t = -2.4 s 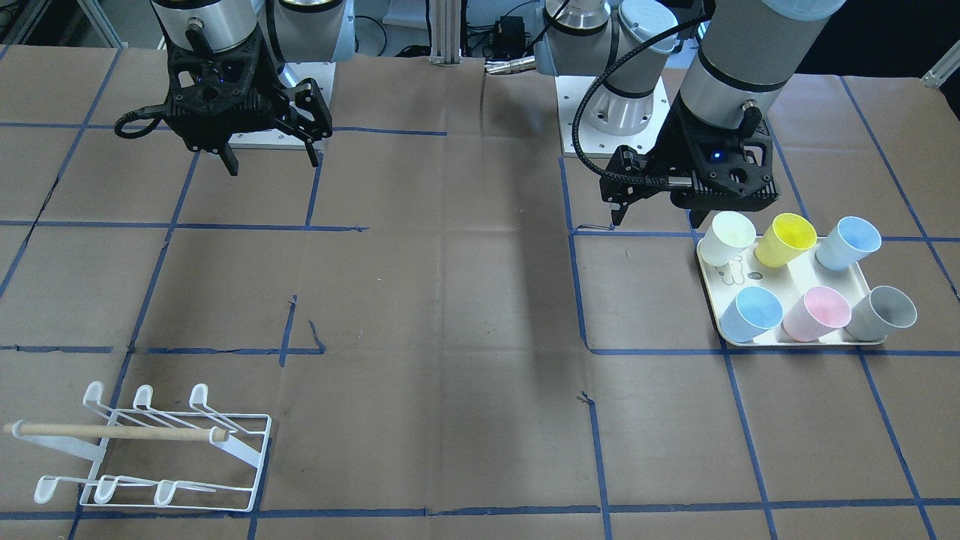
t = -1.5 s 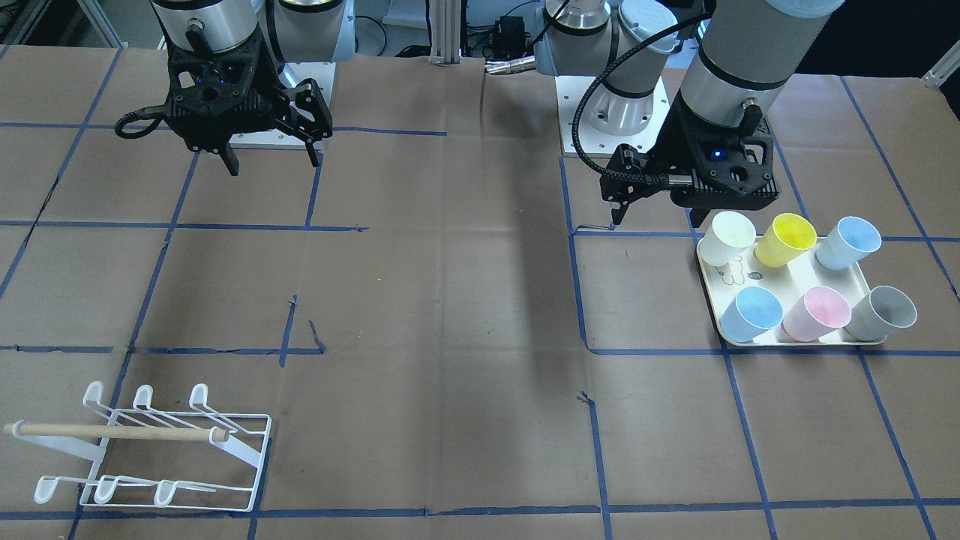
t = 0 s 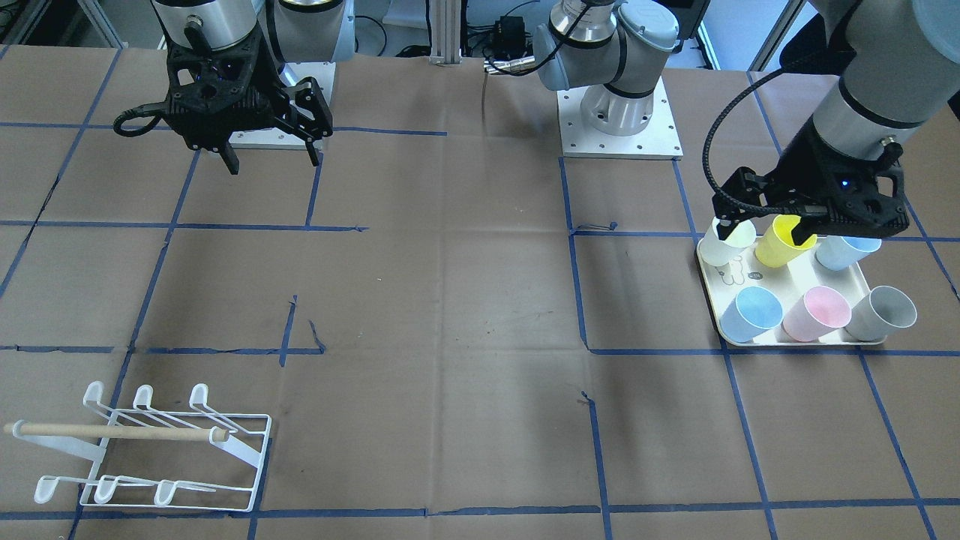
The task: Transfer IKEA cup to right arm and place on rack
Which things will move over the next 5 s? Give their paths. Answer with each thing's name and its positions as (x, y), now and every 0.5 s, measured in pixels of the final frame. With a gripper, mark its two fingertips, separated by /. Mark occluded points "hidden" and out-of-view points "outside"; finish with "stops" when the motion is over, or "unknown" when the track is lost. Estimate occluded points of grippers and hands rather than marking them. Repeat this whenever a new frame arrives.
light blue cup: (750, 314) (750, 314) (750, 314) (750, 314) (750, 314) (750, 314) (751, 314) (755, 316) (783, 315) (817, 307) (856, 287)
robot's left gripper: (788, 238)/(720, 234) (807, 261)/(741, 254) (797, 280)/(737, 276) (785, 304)/(729, 300) (773, 309)/(720, 305) (758, 305)/(708, 302) (758, 305)/(712, 303) (750, 305)/(731, 304) (760, 302)/(758, 302) (798, 289)/(796, 289) (839, 265)/(837, 265)
robot's right gripper: (314, 162)/(241, 170) (314, 162)/(241, 170) (314, 162)/(241, 170) (318, 163)/(245, 171) (344, 183)/(272, 196) (389, 206)/(329, 221) (408, 214)/(364, 226) (419, 209)/(388, 223) (418, 222)/(400, 239) (414, 221)/(403, 243) (393, 211)/(390, 237)

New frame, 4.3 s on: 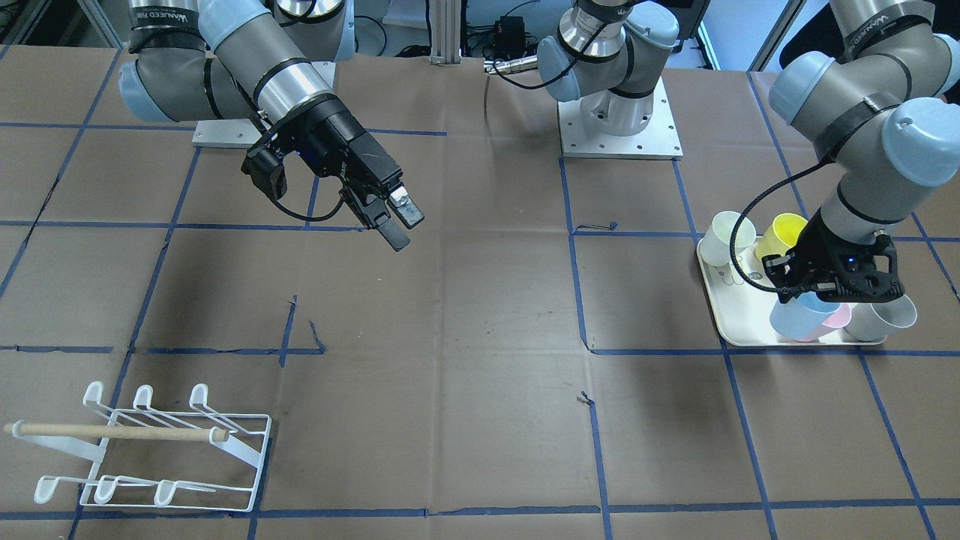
light blue cup: (802, 314) (842, 294) (831, 296) (773, 316) (715, 337) (639, 325) (559, 307) (505, 291) (482, 277) (460, 262) (449, 256)
robot's left gripper: (784, 298)/(782, 298) (829, 270)/(828, 270) (819, 278)/(817, 278) (789, 299)/(788, 298) (712, 303)/(710, 302) (611, 296)/(609, 294) (548, 272)/(546, 271) (489, 250)/(488, 249) (460, 233)/(459, 232) (453, 228)/(452, 226) (452, 230)/(451, 228)
robot's right gripper: (416, 225)/(404, 245) (400, 212)/(394, 238) (390, 211)/(388, 238) (387, 208)/(385, 236) (386, 210)/(384, 238) (383, 210)/(381, 238) (378, 210)/(379, 239) (366, 219)/(383, 238) (364, 217)/(381, 239) (374, 209)/(384, 238) (400, 224)/(403, 248)

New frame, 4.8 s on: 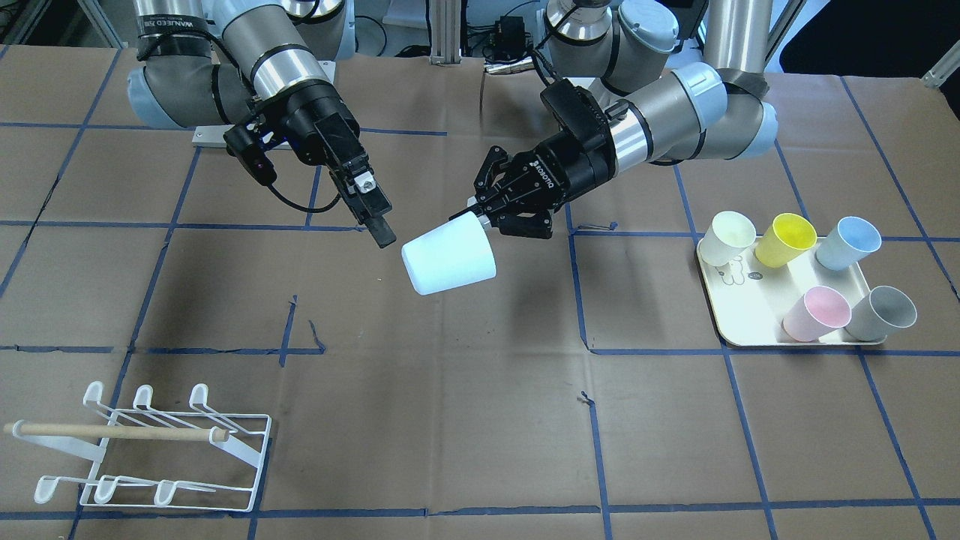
light blue cup: (449, 255) (449, 257) (450, 258) (450, 259) (450, 259) (450, 258) (450, 257) (451, 255) (451, 254) (447, 259) (382, 300)
robot's left gripper: (452, 229)/(451, 227) (452, 231)/(451, 229) (453, 232)/(452, 230) (453, 233)/(452, 231) (453, 233)/(452, 231) (453, 232)/(452, 230) (453, 231)/(452, 230) (454, 230)/(453, 228) (471, 250)/(450, 219) (496, 250)/(456, 195) (554, 263)/(501, 214)
robot's right gripper: (383, 215)/(389, 243) (413, 229)/(414, 252) (417, 242)/(417, 263) (424, 253)/(424, 273) (428, 265)/(427, 283) (437, 267)/(435, 285) (441, 272)/(438, 287) (442, 272)/(440, 286) (443, 272)/(440, 286) (441, 276)/(439, 290) (403, 302)/(406, 316)

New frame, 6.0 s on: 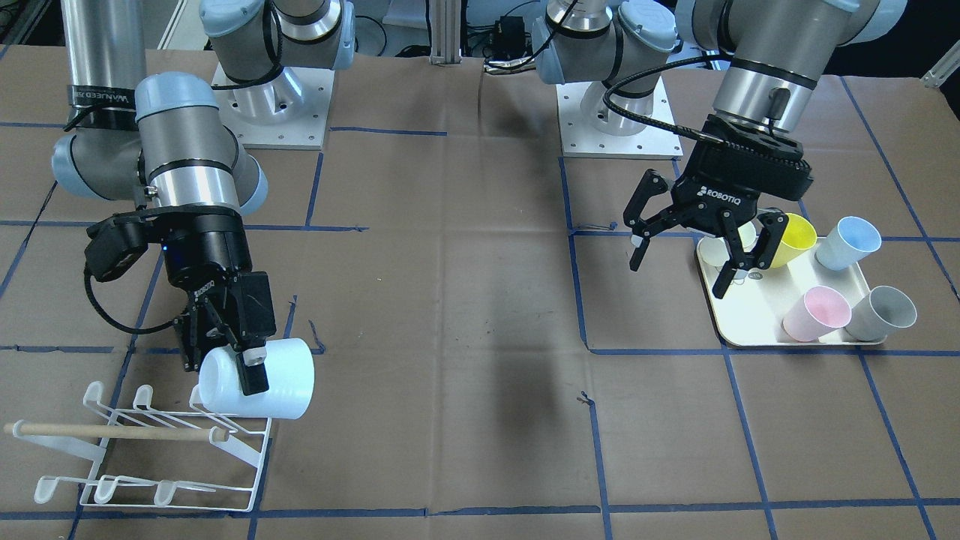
light blue cup: (258, 378) (201, 418) (144, 457) (111, 488) (129, 500) (142, 498) (155, 495) (169, 494) (176, 494) stops
white cup: (727, 239) (727, 239) (727, 239) (727, 239) (727, 239) (727, 239) (727, 239) (727, 239) (728, 239) (729, 240) (748, 241)
robot's left gripper: (710, 295)/(634, 270) (734, 237)/(661, 229) (738, 211)/(667, 212) (748, 211)/(682, 213) (781, 202)/(723, 203) (794, 190)/(741, 189) (768, 207)/(718, 207) (742, 219)/(696, 221) (740, 231)/(695, 233) (738, 232)/(700, 234) (720, 234)/(719, 234)
robot's right gripper: (256, 391)/(227, 405) (206, 428)/(150, 437) (155, 475)/(83, 482) (131, 513)/(58, 519) (151, 523)/(83, 530) (166, 519)/(101, 527) (173, 513)/(108, 520) (181, 503)/(91, 511) (161, 483)/(60, 493) (175, 401)/(66, 414) (225, 282)/(157, 305)

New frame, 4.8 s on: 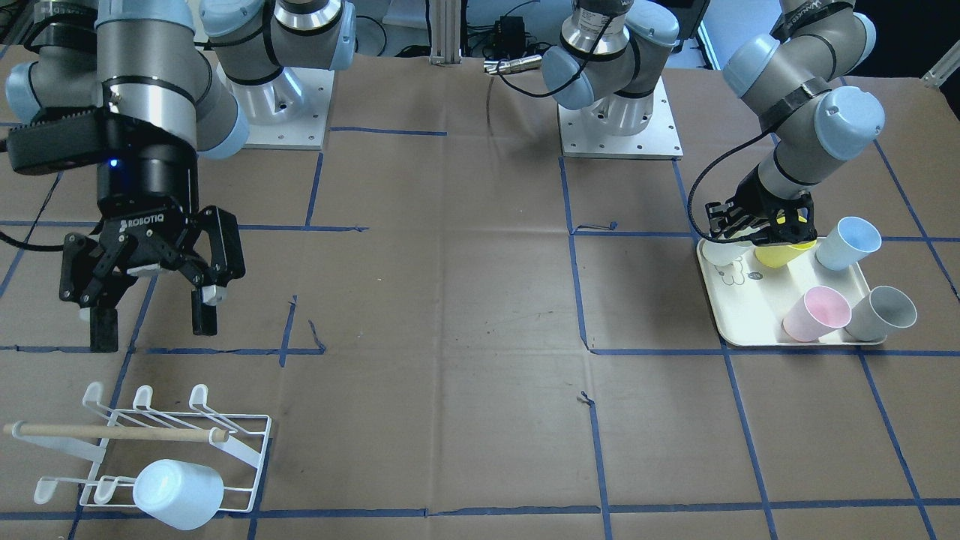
white cup: (729, 240) (769, 241) (810, 243) (849, 245) (818, 282) (765, 330) (691, 328) (616, 323) (554, 305) (495, 284) (456, 268)
robot's left gripper: (727, 233)/(710, 234) (727, 236)/(726, 236) (774, 240)/(773, 240) (827, 229)/(825, 229) (800, 258)/(798, 257) (753, 296)/(751, 295) (685, 305)/(683, 304) (613, 286)/(611, 285) (560, 266)/(559, 264) (495, 255)/(495, 253) (459, 236)/(458, 234)
robot's right gripper: (202, 335)/(111, 352) (263, 243)/(219, 275) (308, 202)/(296, 247) (312, 206)/(320, 251) (315, 207)/(327, 250) (316, 206)/(328, 250) (316, 208)/(328, 251) (317, 214)/(329, 255) (325, 233)/(335, 267) (342, 244)/(350, 272) (352, 252)/(357, 277)

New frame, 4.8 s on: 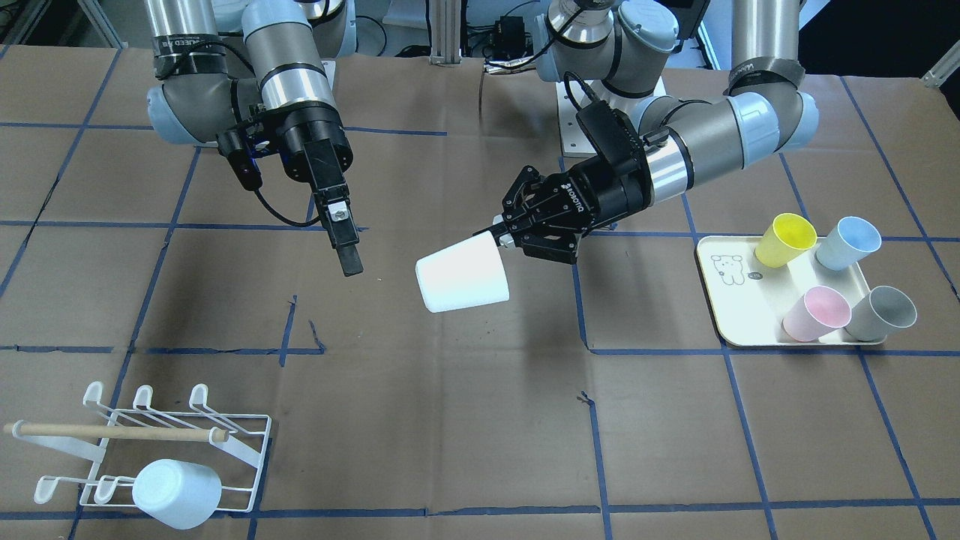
white cup: (463, 273) (448, 263) (435, 255) stops
robot's left gripper: (475, 245)/(474, 243) (451, 230)/(451, 229) (450, 229)/(449, 227) (450, 227)/(449, 226) (450, 226)/(449, 224) (450, 225)/(449, 224) (450, 225)/(449, 224) (450, 224)/(449, 222) (450, 223)/(449, 222) (450, 224)/(449, 220) (462, 241)/(447, 197)
robot's right gripper: (348, 246)/(354, 273) (364, 266)/(367, 285) (370, 275)/(381, 289) (367, 271)/(383, 289) (378, 267)/(392, 285) (397, 260)/(409, 279) (410, 261)/(421, 281) (414, 272)/(425, 290) (418, 278)/(427, 293) (423, 284)/(429, 296) (424, 284)/(429, 295)

